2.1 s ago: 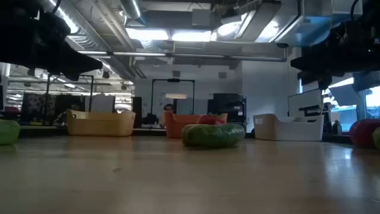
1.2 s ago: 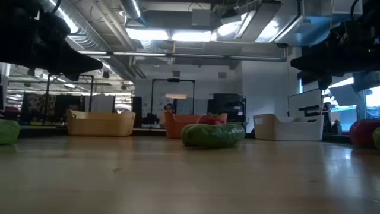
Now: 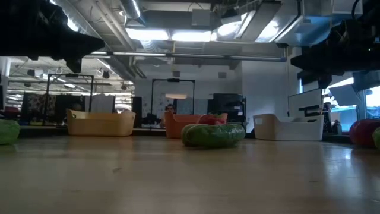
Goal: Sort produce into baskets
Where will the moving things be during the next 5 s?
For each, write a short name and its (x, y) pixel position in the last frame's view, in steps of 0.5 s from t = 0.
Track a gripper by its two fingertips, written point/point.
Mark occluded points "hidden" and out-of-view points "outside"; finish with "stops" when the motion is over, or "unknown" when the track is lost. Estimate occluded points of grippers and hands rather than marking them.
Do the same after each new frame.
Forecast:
small oval green fruit: (192, 134) (192, 134) (192, 134) (192, 134) (192, 134) (192, 134) (192, 134) (192, 134) hidden (185, 134) (183, 134)
robot's right gripper: (291, 65)/(291, 66) (290, 67)/(290, 68) (288, 60)/(288, 61) (276, 64)/(276, 65) (254, 57)/(254, 57) (234, 61)/(234, 61) (227, 70)/(223, 75) (232, 111)/(224, 110) (232, 130)/(223, 123) (241, 139)/(232, 134) (241, 140)/(236, 137)

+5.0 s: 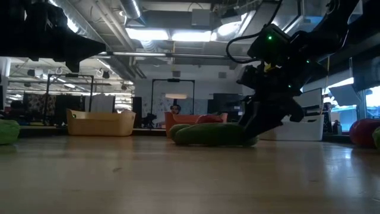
green cucumber: (216, 135) (211, 115) (207, 106) (204, 100) (200, 94) (198, 101) (196, 111) (195, 117) hidden hidden hidden
robot's right gripper: (241, 140)/(236, 137) (235, 124)/(232, 123) (224, 85)/(224, 84) (222, 83)/(224, 82) (211, 95)/(213, 94) (205, 108)/(207, 107) (205, 117)/(207, 116) (205, 122)/(208, 120) (203, 107)/(207, 105) (200, 79)/(203, 79) (201, 74)/(202, 76)

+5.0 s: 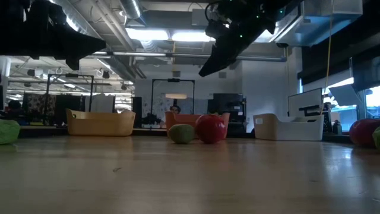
red tomato: (210, 129) (210, 129) (210, 129) (210, 129) (210, 129) (210, 129) (210, 128) (210, 117) (227, 83) (253, 85) (266, 96)
robot's right gripper: (201, 74)/(202, 76) (205, 86)/(205, 88) (205, 85)/(205, 88) (204, 89)/(208, 95) (204, 108)/(211, 112) (206, 127)/(213, 127) (204, 124)/(207, 124) (205, 110)/(208, 110) (224, 79)/(228, 78) (250, 85)/(255, 82) (260, 93)/(267, 93)

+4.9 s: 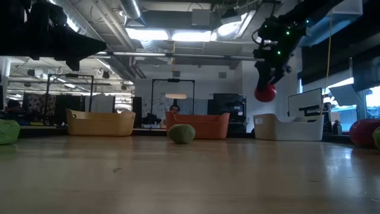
red tomato: (265, 92) (268, 112) hidden hidden hidden hidden hidden hidden hidden hidden hidden
robot's right gripper: (259, 90)/(265, 90) (261, 110)/(268, 110) (262, 124)/(269, 123) (263, 125)/(270, 124) (264, 125)/(275, 122) (254, 96)/(265, 100) (225, 75)/(231, 83) (207, 65)/(207, 75) (198, 97)/(196, 102) (190, 122)/(190, 123) (180, 135)/(181, 133)

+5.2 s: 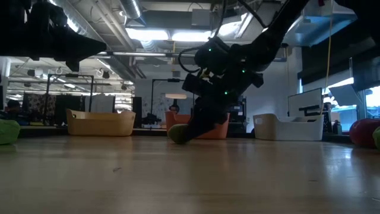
small oval green fruit: (181, 134) (175, 129) (166, 103) (158, 86) (153, 74) (153, 74) (154, 77) (156, 77) (148, 74) (131, 79) (114, 96)
robot's left gripper: (105, 46)/(104, 45) (105, 38)/(104, 36) (109, 52)/(107, 37) (113, 64)/(113, 47) (122, 69)/(124, 52) (139, 73)/(143, 57) (151, 82)/(157, 69) (152, 78)/(157, 69) (148, 68)/(152, 60) (126, 81)/(132, 78) (110, 93)/(118, 93)
robot's right gripper: (180, 141)/(181, 139) (174, 133)/(175, 133) (164, 107)/(166, 108) (149, 80)/(153, 81) (149, 79)/(153, 79) (149, 78)/(152, 78) (150, 81)/(153, 81) (152, 82)/(157, 83) (182, 88)/(184, 91) (184, 116)/(187, 120) (181, 117)/(184, 121)

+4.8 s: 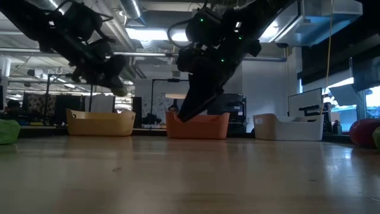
small oval green fruit: (118, 89) (109, 106) (107, 110) hidden hidden hidden hidden hidden hidden hidden hidden
robot's left gripper: (115, 87)/(122, 86) (105, 105)/(113, 105) (102, 109)/(110, 109) (100, 111)/(110, 112) (106, 104)/(118, 103) (116, 87)/(125, 84) (106, 90)/(113, 81) (59, 98)/(66, 86) (3, 97)/(13, 82) outside outside
robot's right gripper: (182, 117)/(185, 121) (181, 117)/(184, 121) (181, 117)/(184, 121) (181, 117)/(184, 121) (181, 117)/(184, 121) (178, 114)/(181, 119) (177, 113)/(180, 118) stops

